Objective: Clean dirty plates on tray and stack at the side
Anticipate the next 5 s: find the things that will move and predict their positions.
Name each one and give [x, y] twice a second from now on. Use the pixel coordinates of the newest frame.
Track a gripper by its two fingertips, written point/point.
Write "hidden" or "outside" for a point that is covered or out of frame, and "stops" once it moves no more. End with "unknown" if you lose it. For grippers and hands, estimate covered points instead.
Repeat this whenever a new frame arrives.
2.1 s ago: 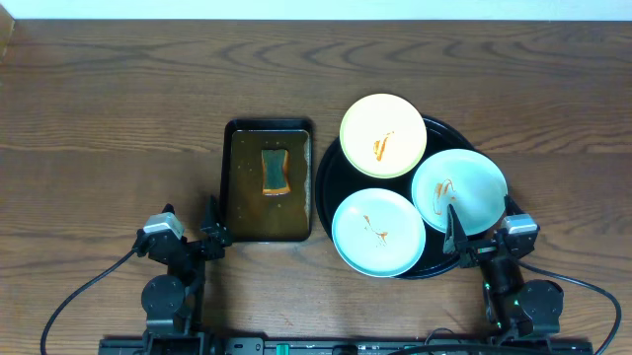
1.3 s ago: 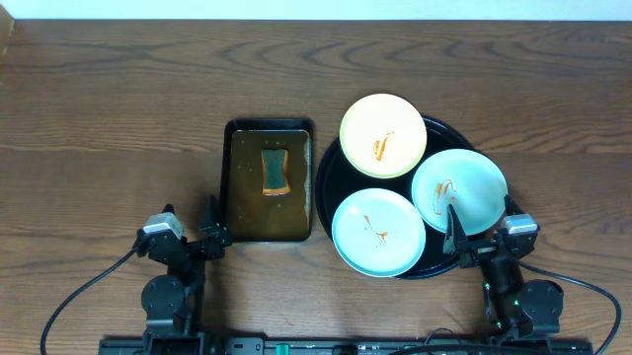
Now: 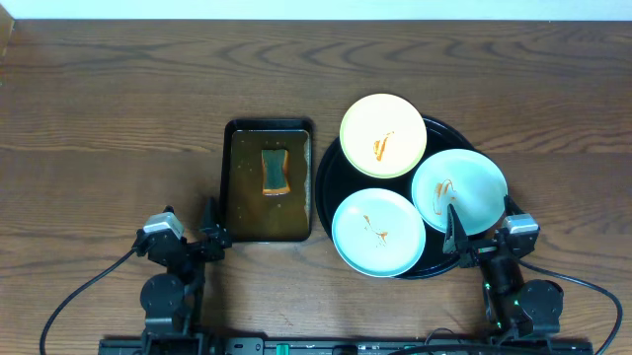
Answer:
robot's left gripper: [169, 207]/[211, 200] [170, 214]/[212, 205] [162, 208]/[207, 198] [165, 195]/[211, 186] [202, 161]/[244, 159] [241, 160]/[279, 163] [249, 162]/[285, 166] [250, 159]/[286, 163] [254, 163]/[286, 166] [260, 172]/[284, 174] [261, 170]/[285, 171]
robot's right gripper: [451, 206]/[503, 199] [452, 210]/[502, 208] [441, 224]/[488, 232] [439, 216]/[476, 223] [418, 231]/[454, 237] [408, 236]/[433, 244] [414, 241]/[419, 243] [415, 240]/[415, 240] stops

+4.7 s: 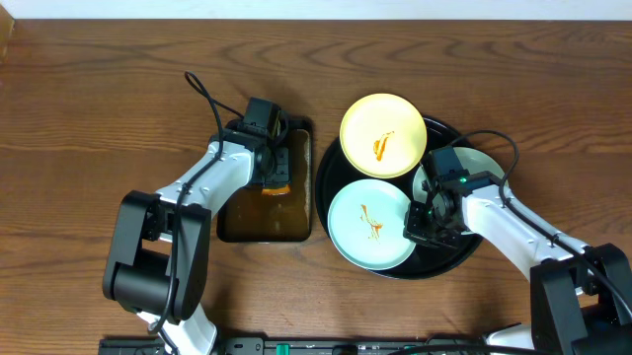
green and orange sponge: [275, 172] [275, 172] [275, 172] [275, 172] [276, 172] [276, 172] [276, 173] [274, 177] [269, 158] [263, 123] [257, 110]
robot's left gripper: [261, 170]/[285, 172] [261, 166]/[285, 168] [263, 166]/[287, 168] [263, 166]/[287, 168] [262, 172]/[285, 174] [270, 170]/[278, 171] [272, 172]/[276, 172] [269, 177]/[271, 177] [263, 158]/[265, 158] [254, 126]/[256, 126] [248, 115]/[250, 115]

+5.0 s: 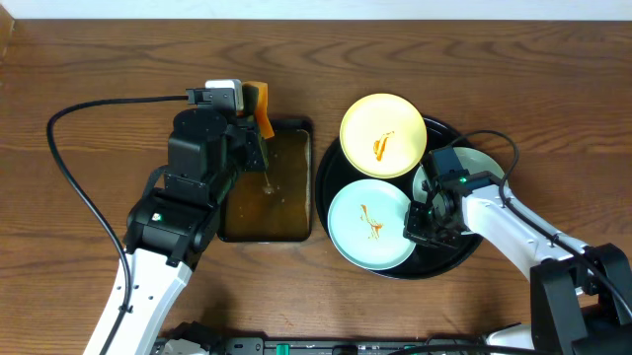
green and orange sponge: [257, 110] [260, 131] [264, 151] [268, 172] [275, 181] [322, 189] [378, 221] hidden [375, 234] hidden hidden
robot's left gripper: [248, 115]/[250, 115] [248, 112]/[250, 112] [248, 112]/[250, 112] [262, 169]/[263, 169] [271, 183]/[273, 183] [309, 167]/[310, 168] [384, 223]/[385, 224] [350, 204]/[352, 204] [365, 232]/[367, 232] [356, 203]/[357, 205] [325, 185]/[327, 186]

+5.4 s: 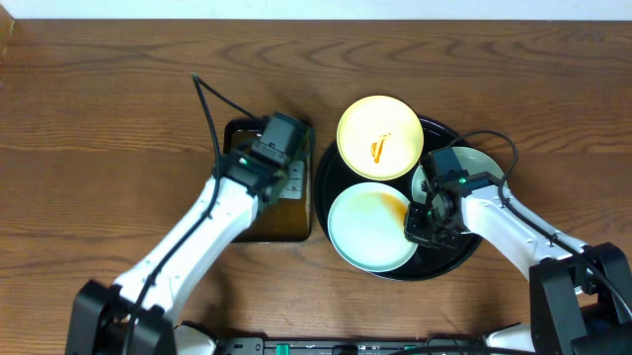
light blue plate: [373, 227] [364, 226] [400, 201] [413, 202] [410, 233] [414, 232] [415, 231] [413, 229] [401, 231] [398, 213] [411, 194]
robot's left gripper: [277, 173]/[278, 174] [266, 183]/[268, 183] stops
robot's right gripper: [411, 238]/[414, 239] [409, 229]/[409, 229] [448, 194]/[448, 194] [454, 187]/[454, 187] [435, 178]/[435, 178] [440, 214]/[459, 213] [441, 248]/[460, 255] [437, 257]/[447, 263] [440, 254]/[440, 254] [441, 212]/[441, 212] [458, 181]/[458, 181]

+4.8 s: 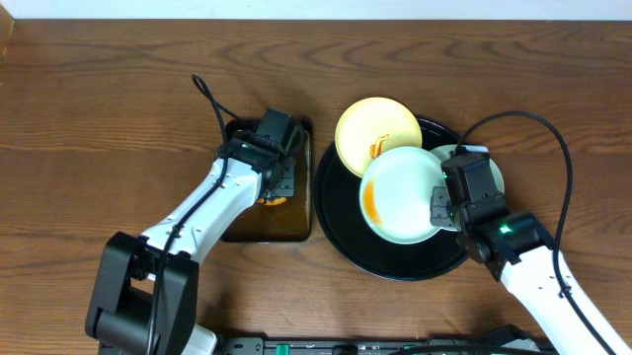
light blue plate: [406, 195] [419, 193] [416, 207] [414, 219] [415, 219] [415, 219] [409, 209] [403, 198] [396, 186] [397, 174] [424, 167]
light blue plate: [457, 187] [457, 187] [456, 187] [454, 187] [453, 187] [453, 186] [451, 190] [448, 195] [445, 200] stops
robot's right gripper: [452, 193]/[452, 193] [450, 174]/[450, 174] [445, 171]/[445, 170] [446, 201]/[471, 202] [455, 231]/[476, 241] [438, 242]/[453, 251] [440, 238]/[441, 238] [431, 218]/[431, 218] [439, 180]/[439, 180] [448, 156]/[448, 156] [462, 154]/[462, 154]

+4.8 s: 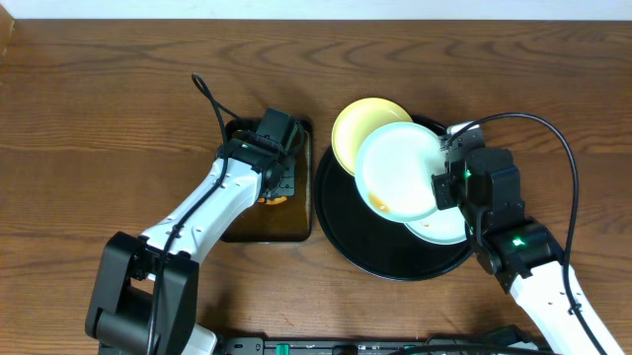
light blue plate: [404, 173] [455, 159] [527, 174] [538, 181] [541, 182] [552, 184] stops
light blue plate: [442, 201] [442, 201] [441, 201] [441, 201] [441, 201] [441, 201] [435, 199] [430, 197] stops
robot's right gripper: [449, 156]/[449, 156] [509, 162]/[509, 162] [575, 195]/[575, 195] [564, 181]/[574, 190] [487, 217]/[500, 226] [473, 239]/[484, 247] [470, 246]/[470, 246] [448, 243]/[452, 246] [461, 188]/[470, 192] [467, 166]/[479, 167] [461, 169]/[474, 169]

